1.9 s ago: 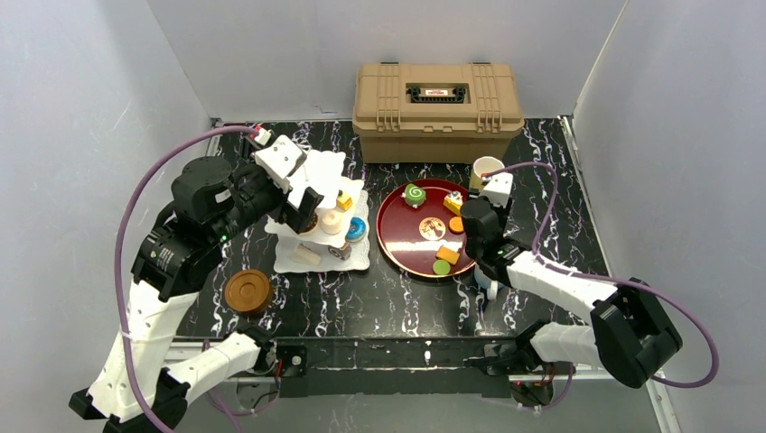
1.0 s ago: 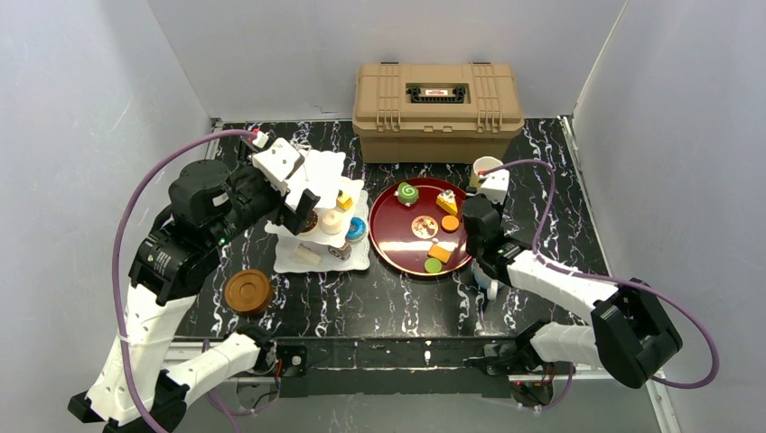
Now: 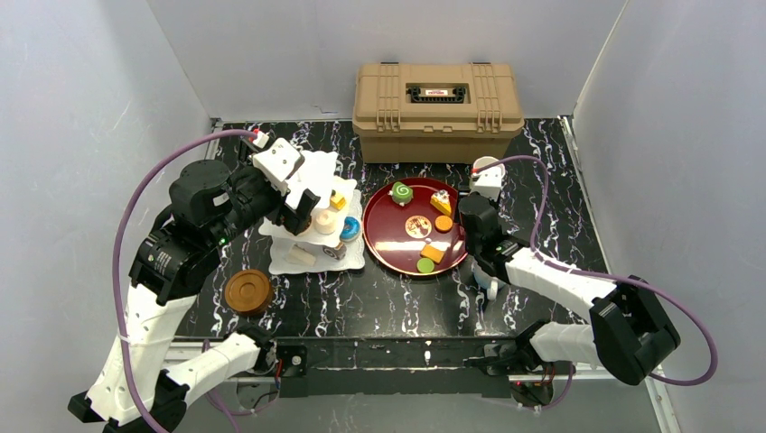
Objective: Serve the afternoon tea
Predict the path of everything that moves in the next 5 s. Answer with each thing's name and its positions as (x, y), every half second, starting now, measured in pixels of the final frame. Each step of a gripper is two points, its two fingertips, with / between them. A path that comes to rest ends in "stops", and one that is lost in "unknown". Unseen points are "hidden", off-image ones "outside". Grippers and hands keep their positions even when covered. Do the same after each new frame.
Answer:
metal serving tongs: (464, 220) (464, 215) (464, 216) (463, 218) (464, 220) (463, 217) (459, 198) (440, 180) (440, 209) (460, 213) (464, 209)
robot's left gripper: (284, 163)/(321, 196) (284, 163)/(321, 196) (285, 164)/(321, 197) (285, 164)/(322, 197) (287, 164)/(323, 198) (288, 164)/(323, 197) (274, 153)/(313, 185) (268, 146)/(309, 178) (268, 150)/(309, 182) (276, 155)/(315, 188) (281, 158)/(318, 191)
robot's right gripper: (464, 200)/(481, 201) (460, 190)/(477, 191) (462, 192)/(479, 193) (462, 196)/(479, 197) (466, 198)/(483, 199) (462, 201)/(478, 202) (461, 194)/(475, 195) (413, 150)/(426, 148) (436, 187)/(448, 185) (459, 198)/(471, 197) (462, 195)/(478, 195)

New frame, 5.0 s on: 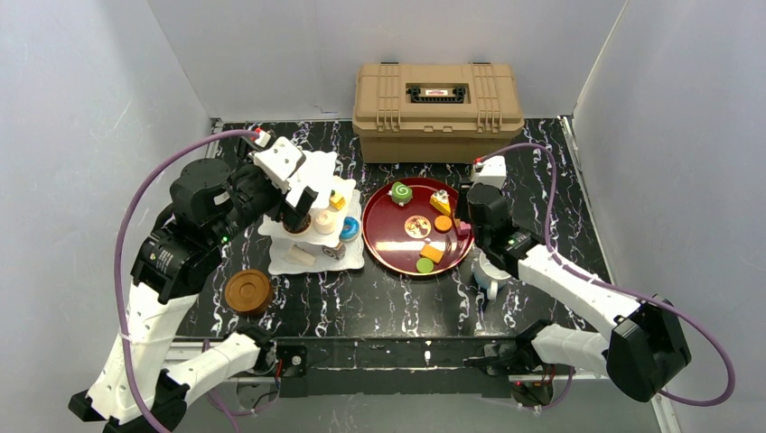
pink cake slice: (462, 224) (462, 224) (458, 215) (446, 191) (399, 176) (345, 176) (334, 175) (318, 187) (307, 190) stops
metal serving tongs: (464, 208) (466, 203) (466, 192) (465, 170) (423, 150) (367, 144) (355, 146) (336, 157) (324, 162) (321, 161) (346, 164)
robot's right gripper: (462, 196)/(479, 196) (466, 196)/(482, 197) (463, 200)/(479, 201) (461, 185)/(474, 185) (410, 133)/(423, 130) (353, 149)/(366, 141) (355, 150)/(368, 142) (325, 163)/(337, 153) (308, 166)/(319, 156) (307, 165)/(318, 155) (310, 169)/(325, 155)

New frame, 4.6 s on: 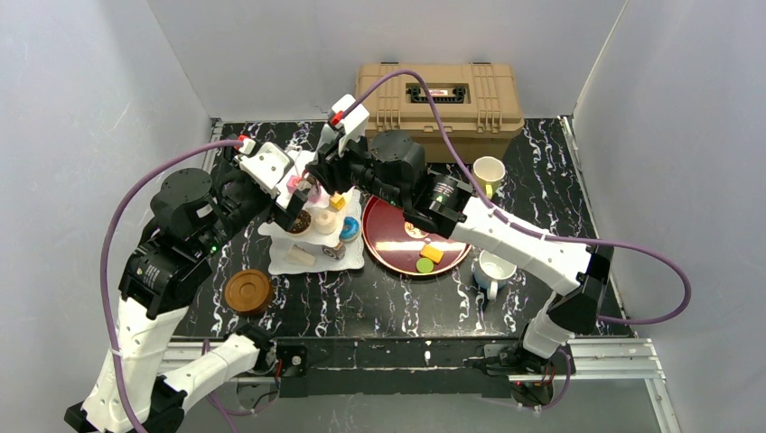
yellow cake wedge: hidden hidden hidden (437, 203) (437, 203) (437, 205) (438, 209) (438, 213) (435, 210) (428, 201) (395, 151)
metal serving tongs: (321, 160) (356, 166) (390, 171) (422, 186) (440, 205) (440, 208) (439, 213) (438, 217) (435, 211) (430, 197) (409, 121)
robot's right gripper: (306, 165)/(319, 154) (312, 166)/(328, 153) (367, 144)/(384, 134) (420, 175)/(435, 170) (439, 182)/(458, 181) (436, 182)/(455, 182) (437, 181)/(457, 182) (437, 186)/(456, 188) (435, 179)/(452, 182) (429, 179)/(445, 179) (403, 119)/(419, 116)

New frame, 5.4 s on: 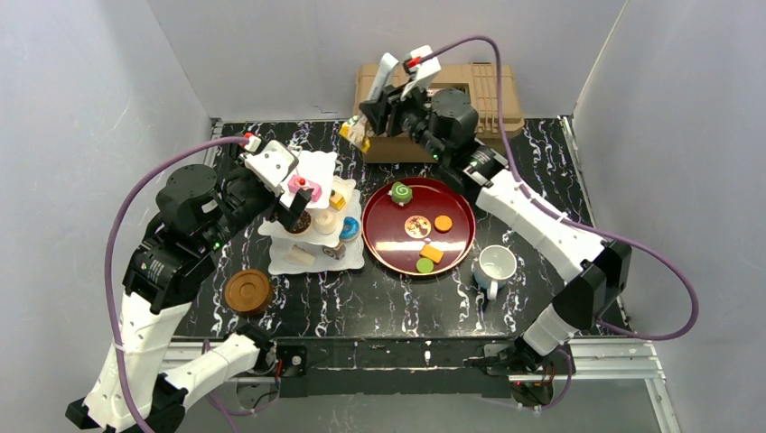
white tiered cake stand: (314, 214) (314, 214) (314, 214) (314, 214) (314, 214) (314, 214) (314, 214) (313, 214) (310, 213) (305, 213) (285, 221)
pink cake slice: (305, 188) (305, 188) (305, 188) (305, 188) (305, 188) (305, 188) (305, 188) (305, 187) (301, 184) (297, 181) (289, 182)
yellow cake wedge: (356, 133) (319, 155) (317, 158) (317, 160) (315, 161) (312, 160) (312, 160) (312, 160) (308, 156) (302, 154) (284, 160)
metal serving tongs: (371, 98) (329, 118) (327, 119) (325, 120) (331, 122) (356, 125) (398, 136) (410, 150) (415, 161) (420, 171) (422, 175)
cream pastry: (324, 221) (324, 221) (324, 221) (324, 221) (324, 221) (324, 221) (324, 221) (324, 221) (322, 218) (318, 215) (306, 212)
robot's left gripper: (275, 153)/(313, 187) (275, 153)/(313, 187) (274, 154)/(312, 188) (274, 154)/(312, 188) (273, 153)/(312, 188) (273, 132)/(314, 164) (272, 123)/(302, 144) (275, 144)/(293, 154) (287, 147)/(289, 148) (275, 143)/(277, 143) (269, 147)/(271, 148)
robot's right gripper: (360, 105)/(375, 98) (319, 125)/(334, 116) (308, 134)/(322, 124) (308, 132)/(324, 122) (312, 127)/(331, 116) (350, 124)/(370, 113) (386, 140)/(408, 131) (400, 152)/(421, 143) (406, 167)/(426, 160) (411, 172)/(432, 166) (413, 176)/(433, 170)

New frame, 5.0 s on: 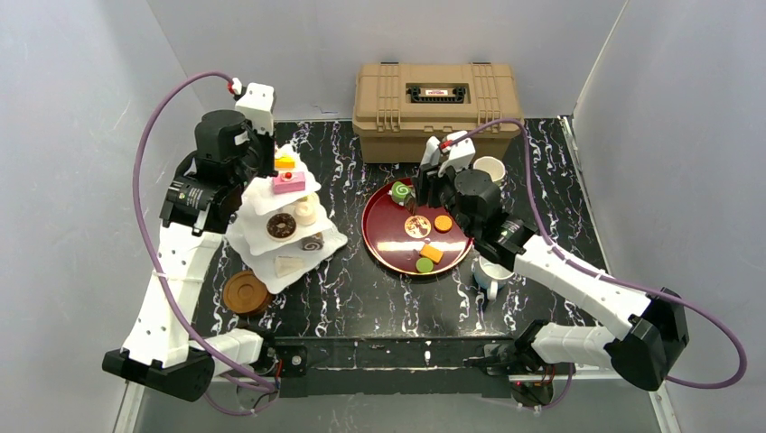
white tiered cake stand: (284, 221) (299, 222) (299, 222) (299, 222) (299, 222) (299, 222) (299, 222) (296, 215) (293, 208) (291, 201) (291, 201)
pink cake slice: (288, 182) (294, 187) (294, 187) (294, 187) (294, 187) (294, 187) (294, 187) (291, 173) (287, 159) (284, 147) (284, 147)
chocolate donut: (281, 225) (293, 228) (293, 228) (293, 228) (293, 228) (293, 228) (293, 228) (297, 214) (301, 199) (304, 185) (304, 185)
robot's left gripper: (269, 147)/(271, 148) (246, 153)/(290, 158) (273, 142)/(301, 182) (265, 135)/(267, 187) (281, 164)/(266, 198) (276, 151)/(264, 180) (288, 159)/(275, 186) (279, 147)/(274, 158) (275, 142)/(273, 144) (280, 132)/(270, 151) (297, 106)/(284, 142)

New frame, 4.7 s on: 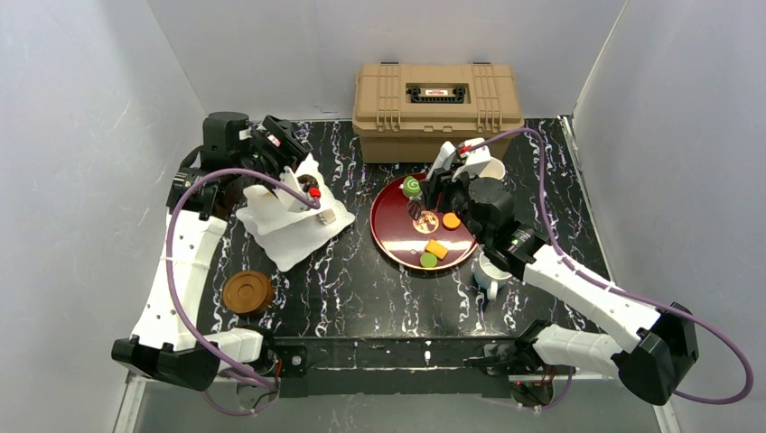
white tiered cake stand: (291, 201) (291, 201) (291, 201) (291, 201) (291, 201) (291, 201) (291, 201) (294, 205) (308, 219) (312, 225) (308, 225)
pink cake slice: hidden (284, 147) (284, 147) (284, 147) (284, 147) (284, 147) (283, 147) (284, 147) (298, 159) (302, 166) (298, 169)
yellow cake wedge: hidden hidden (255, 153) (255, 153) (255, 153) (255, 153) (255, 154) (258, 160) (271, 172) (275, 179) (272, 182)
chocolate donut: (304, 185) (304, 185) (304, 185) (304, 185) (304, 185) (304, 185) (304, 185) (309, 186) (323, 201) (328, 208) (323, 209)
robot's left gripper: (289, 124)/(276, 149) (285, 96)/(295, 147) (226, 87)/(261, 117) (251, 103)/(270, 126) (262, 124)/(271, 137) (268, 130)/(271, 137) (275, 130)/(276, 133) (277, 131)/(278, 132) (292, 141)/(293, 143) (296, 148)/(298, 156) (289, 137)/(304, 174)

